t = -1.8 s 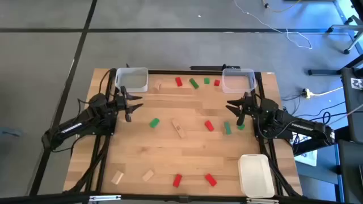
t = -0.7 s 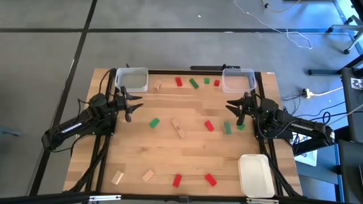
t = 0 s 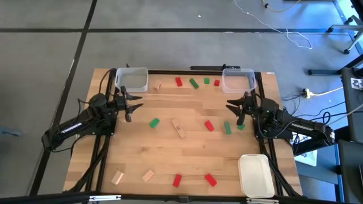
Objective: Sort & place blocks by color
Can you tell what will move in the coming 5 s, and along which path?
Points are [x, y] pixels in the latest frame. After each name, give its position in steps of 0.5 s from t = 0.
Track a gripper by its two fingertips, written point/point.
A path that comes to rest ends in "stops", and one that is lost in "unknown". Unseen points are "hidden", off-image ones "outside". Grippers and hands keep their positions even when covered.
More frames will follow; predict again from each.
robot's right gripper: [226, 105]/[227, 101] [227, 103]/[228, 99] [233, 94]/[233, 94] [234, 101]/[234, 100] [227, 106]/[230, 103] [221, 109]/[225, 106] [213, 115]/[216, 110] [211, 124]/[214, 119] [207, 127]/[210, 122] [207, 127]/[210, 122] [206, 123]/[211, 119]

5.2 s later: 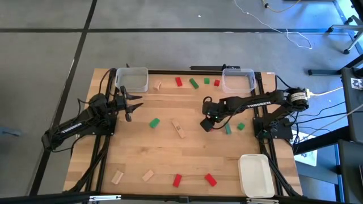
red rectangular block: [209, 126] [209, 126] [210, 126] [211, 120] [217, 105] [227, 88] [231, 84] stops
robot's left gripper: [142, 98]/[144, 103] [142, 98]/[144, 103] [142, 98]/[143, 103] [140, 94]/[141, 99] [131, 87]/[134, 93] [137, 88]/[139, 93] [138, 84]/[140, 89] stops
robot's right gripper: [206, 123]/[211, 119] [205, 126]/[209, 122] [206, 125]/[209, 123] [207, 121]/[209, 119] [215, 104]/[217, 102] [224, 87]/[227, 85] [230, 79]/[233, 78] [229, 83]/[232, 82] [228, 81]/[232, 79] [215, 79]/[219, 77] [196, 100]/[196, 96]

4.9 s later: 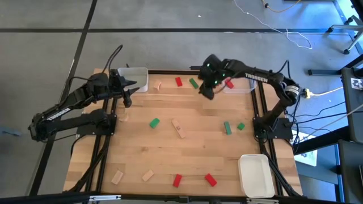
wooden arch block: [123, 118] [123, 118] [123, 118] [123, 118] [123, 118] [123, 118] [123, 118] [123, 118] [125, 114] [128, 100] [132, 86]
robot's left gripper: [137, 83]/[140, 88] [139, 85]/[141, 91] [127, 94]/[129, 99] [121, 111]/[125, 113] [128, 112]/[132, 113] [125, 114]/[130, 116] [123, 115]/[128, 117] [123, 119]/[128, 121] [128, 120]/[130, 120] [139, 97]/[141, 98] [135, 79]/[137, 80]
robot's right gripper: [198, 94]/[199, 91] [189, 107]/[189, 102] [188, 108]/[188, 103] [188, 108]/[188, 103] [188, 107]/[189, 102] [189, 105]/[189, 100] stops

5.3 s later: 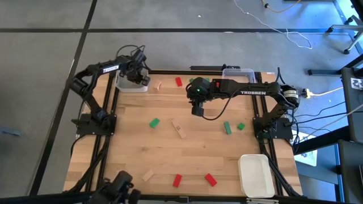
robot's left gripper: [138, 82]/[139, 82] [137, 80]/[141, 82] [137, 69]/[141, 72] [136, 74]/[139, 78] [131, 79]/[134, 83] [129, 80]/[132, 84] [125, 81]/[128, 85] stops
robot's right gripper: [189, 102]/[190, 97] [189, 102]/[190, 97] [188, 103]/[190, 99] [187, 108]/[189, 104] [186, 112]/[187, 109] [186, 112]/[187, 110] [180, 112]/[181, 107] [189, 109]/[192, 104] [194, 120]/[199, 117] [182, 128]/[187, 125] [179, 133]/[184, 129]

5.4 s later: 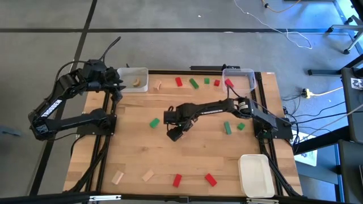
long wooden plank block: [179, 129] [179, 129] [179, 129] [179, 129] [179, 129] [179, 129] hidden [152, 108] [148, 103] stops
robot's left gripper: [123, 82]/[126, 87] [123, 82]/[126, 86] [123, 82]/[126, 86] [123, 81]/[125, 86] [121, 81]/[124, 85] [121, 81]/[124, 85] [127, 91]/[129, 94] [129, 94]/[131, 96] [135, 89]/[138, 91] [142, 92]/[145, 94] [148, 93]/[150, 96]
robot's right gripper: [180, 134]/[184, 131] [180, 135]/[184, 131] [179, 134]/[183, 130] [180, 134]/[183, 131] [180, 134]/[183, 131] [180, 132]/[182, 129] [174, 121]/[176, 117] [165, 105]/[167, 101] [159, 102]/[161, 98] stops

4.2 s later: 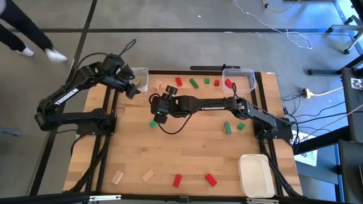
long wooden plank block: [147, 103] [147, 103] [147, 102] [145, 95] [142, 88] [140, 83] stops
robot's left gripper: [138, 90]/[140, 92] [145, 93]/[147, 96] [149, 94]/[150, 96] [149, 92]/[149, 93] [141, 82]/[142, 83] [135, 75]/[137, 76] [137, 79]/[140, 80] [136, 77]/[139, 79] [140, 87]/[142, 90] [133, 114]/[133, 118] [116, 139]/[117, 143]
robot's right gripper: [159, 102]/[161, 97] [159, 101]/[161, 96] [159, 100]/[161, 96] [158, 104]/[161, 97] [161, 99]/[164, 91] [168, 97]/[171, 89] [168, 98]/[172, 90] [171, 98]/[174, 91] [186, 109]/[188, 102] [187, 113]/[187, 105] [186, 113]/[187, 105]

